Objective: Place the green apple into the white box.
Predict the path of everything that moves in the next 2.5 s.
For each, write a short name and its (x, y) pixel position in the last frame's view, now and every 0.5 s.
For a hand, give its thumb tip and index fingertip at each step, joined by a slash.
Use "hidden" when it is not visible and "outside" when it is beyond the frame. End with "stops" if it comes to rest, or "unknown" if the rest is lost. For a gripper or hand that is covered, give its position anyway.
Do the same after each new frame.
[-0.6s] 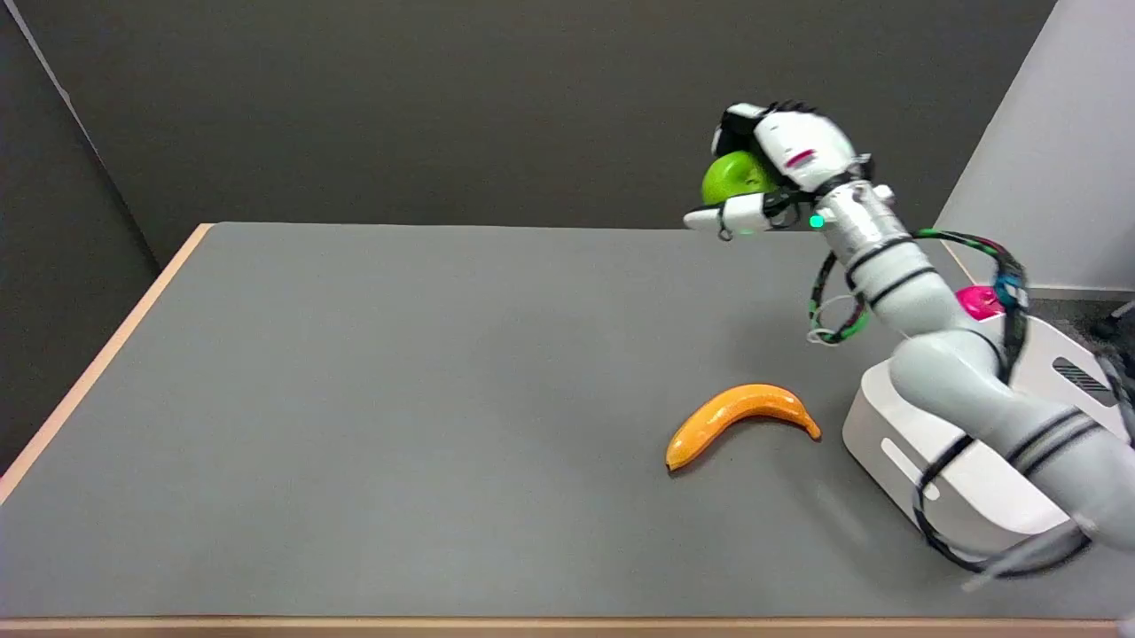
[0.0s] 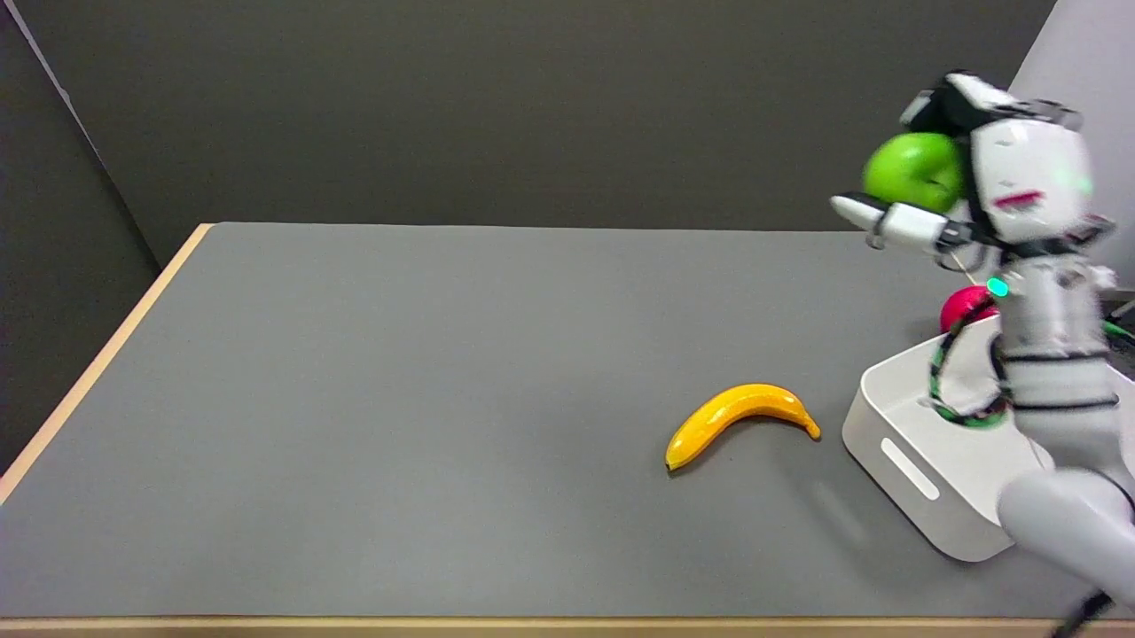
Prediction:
green apple: (917, 175) (1006, 241) (1094, 307) (1114, 319) (1052, 434) (1062, 448)
white robot hand: (835, 202)/(906, 126) (918, 253)/(1011, 189) (1000, 305)/(1115, 252) (1039, 314)/(1115, 260) (1029, 296)/(1133, 220) (1013, 266)/(1131, 175)

